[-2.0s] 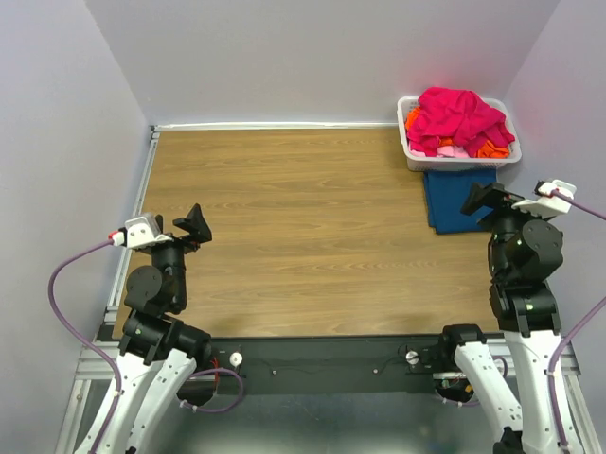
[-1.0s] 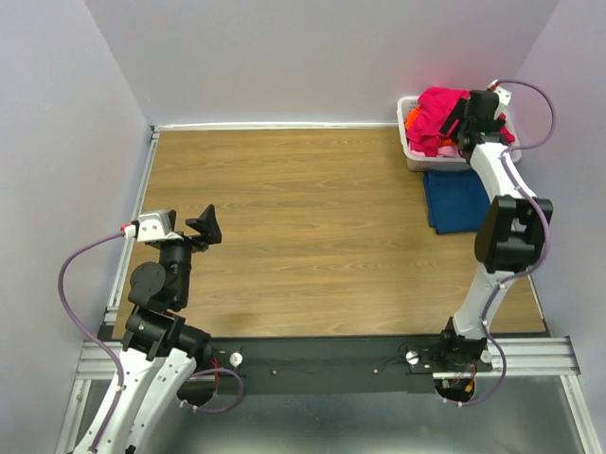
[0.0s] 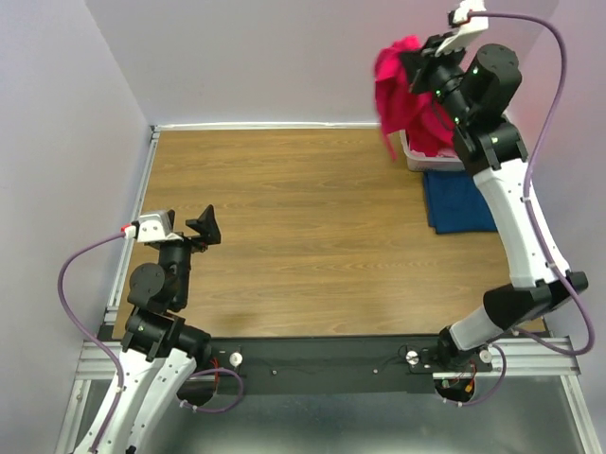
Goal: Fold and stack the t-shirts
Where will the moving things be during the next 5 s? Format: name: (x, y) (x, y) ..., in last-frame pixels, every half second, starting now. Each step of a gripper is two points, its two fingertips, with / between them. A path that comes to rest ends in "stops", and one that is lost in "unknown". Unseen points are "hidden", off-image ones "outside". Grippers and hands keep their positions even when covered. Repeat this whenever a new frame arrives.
magenta t-shirt: (421, 97) (320, 220) (320, 220) (320, 220) (320, 220) (316, 219) (286, 221) (277, 222) (278, 221) (282, 212) (282, 212)
robot's left gripper: (174, 209)/(209, 204) (175, 210)/(209, 205) (219, 218)/(247, 214) (253, 239)/(271, 233) (275, 244)/(284, 242) (266, 236)/(266, 236) (204, 209)/(204, 209) (204, 219)/(204, 219) stops
robot's right gripper: (402, 53)/(402, 53) (279, 215)/(296, 205) (321, 230)/(331, 225) (319, 251)/(329, 246) (358, 224)/(371, 222) (373, 222)/(389, 221) (375, 217)/(395, 218) (345, 217)/(364, 216) (354, 200)/(354, 200) (373, 163)/(392, 166) (378, 201)/(390, 203)

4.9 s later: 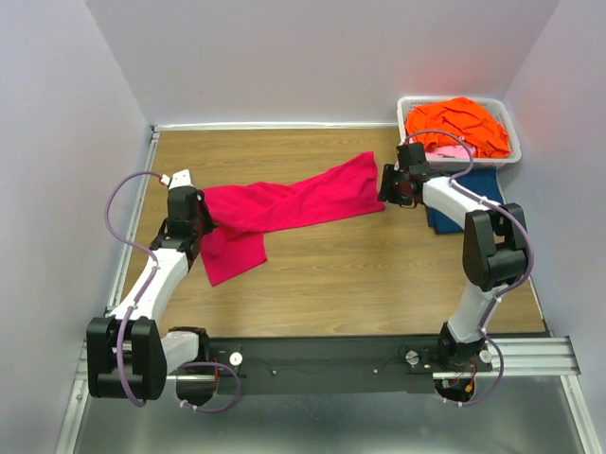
magenta t-shirt: (282, 212) (281, 211) (281, 210) (285, 212) (300, 217) (310, 221) (309, 221) (306, 221) (307, 212) stops
robot's left gripper: (207, 217)/(207, 217) (207, 217)/(207, 217) (207, 216)/(207, 216) (199, 151)/(199, 151) (196, 151)/(196, 151) (219, 238)/(236, 232) (234, 246)/(242, 243) (239, 236)/(243, 235) (227, 199)/(238, 196) (213, 248)/(226, 244) (214, 243)/(225, 240)
robot's right gripper: (379, 199)/(391, 201) (375, 206)/(385, 207) (383, 207)/(383, 207) (387, 170)/(387, 170) (418, 163)/(418, 163) (421, 221)/(421, 221) (418, 223)/(418, 223) (410, 226)/(410, 226) (406, 228)/(406, 228) (401, 224)/(401, 224) (401, 225)/(401, 225)

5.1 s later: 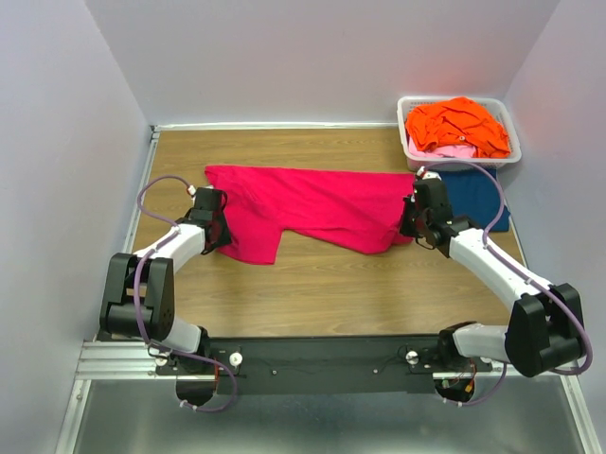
magenta t-shirt: (308, 208) (308, 208) (308, 208) (286, 179) (243, 132) (232, 195) (277, 264) (300, 250) (304, 240) stops
robot's left gripper: (214, 244)/(225, 241) (217, 242)/(226, 240) (225, 243)/(225, 243) (190, 143)/(190, 143) (79, 33)/(79, 33) outside (138, 104)/(138, 104) (205, 156)/(205, 156) (206, 148)/(206, 148) (199, 153)/(199, 153) (201, 168)/(201, 168)
robot's right gripper: (401, 225)/(401, 225) (400, 225)/(400, 225) (400, 225)/(400, 225) (404, 169)/(404, 169) (443, 91)/(443, 91) (513, 110)/(513, 110) (425, 160)/(425, 160) (405, 198)/(405, 198) (413, 181)/(413, 181) stops

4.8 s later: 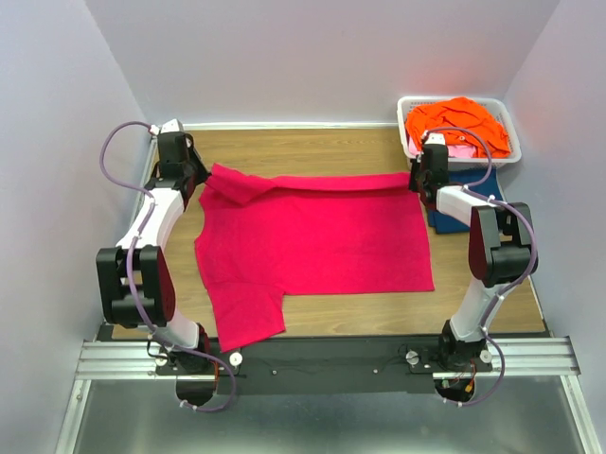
robot's left gripper: (202, 170)/(202, 170) (207, 196)/(207, 196) (210, 205)/(210, 205) (214, 211)/(214, 211) (219, 208)/(219, 208) (222, 219)/(222, 219) (221, 200)/(221, 200) (227, 176)/(227, 176) (231, 174)/(231, 174) (235, 178)/(235, 178) (237, 178)/(237, 178)
robot's right gripper: (416, 180)/(416, 180) (416, 182)/(416, 182) (416, 194)/(416, 194) (416, 193)/(416, 193) (416, 194)/(416, 194) (414, 193)/(420, 194) (407, 188)/(426, 192) (321, 194)/(332, 189) (265, 214)/(270, 208) (244, 217)/(248, 212) (247, 216)/(249, 214)

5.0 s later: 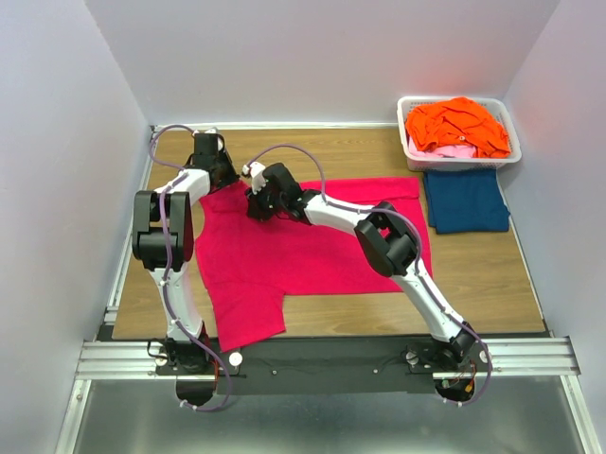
robot's left gripper: (237, 178)/(237, 178) (235, 175)/(235, 175) (226, 193)/(226, 193) (222, 229)/(222, 229) (219, 241)/(219, 241) (224, 249)/(224, 249) (208, 242)/(220, 234) (202, 199)/(211, 193) (203, 200)/(203, 200) (189, 205)/(189, 205) (189, 205)/(189, 205)
robot's right gripper: (247, 216)/(249, 214) (251, 214)/(251, 214) (262, 223)/(262, 223) (267, 236)/(267, 236) (269, 240)/(269, 240) (273, 242)/(273, 242) (275, 248)/(283, 235) (327, 194)/(341, 186) (354, 181)/(371, 178) (383, 184)/(393, 186) (390, 181)/(399, 185)

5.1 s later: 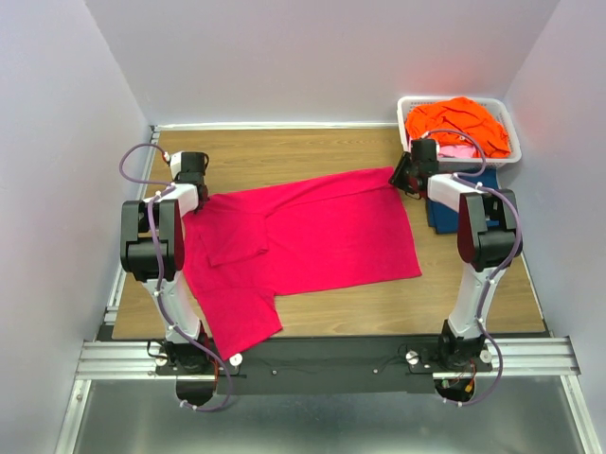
robot's left gripper: (189, 205)/(189, 205) (189, 205)/(189, 205) (188, 205)/(188, 205) (186, 206)/(186, 206) (181, 203)/(195, 198) (197, 183)/(212, 178) (208, 199)/(223, 195) (210, 205)/(224, 202) (194, 211)/(208, 207) (190, 208)/(204, 203) (188, 189)/(204, 183)
robot's right gripper: (390, 181)/(398, 184) (391, 184)/(394, 185) (397, 182)/(397, 182) (399, 182)/(399, 182) (395, 183)/(402, 185) (343, 175)/(351, 174) (281, 206)/(288, 203) (282, 201)/(288, 199) (354, 174)/(361, 174) (366, 172)/(373, 174) (368, 161)/(380, 162)

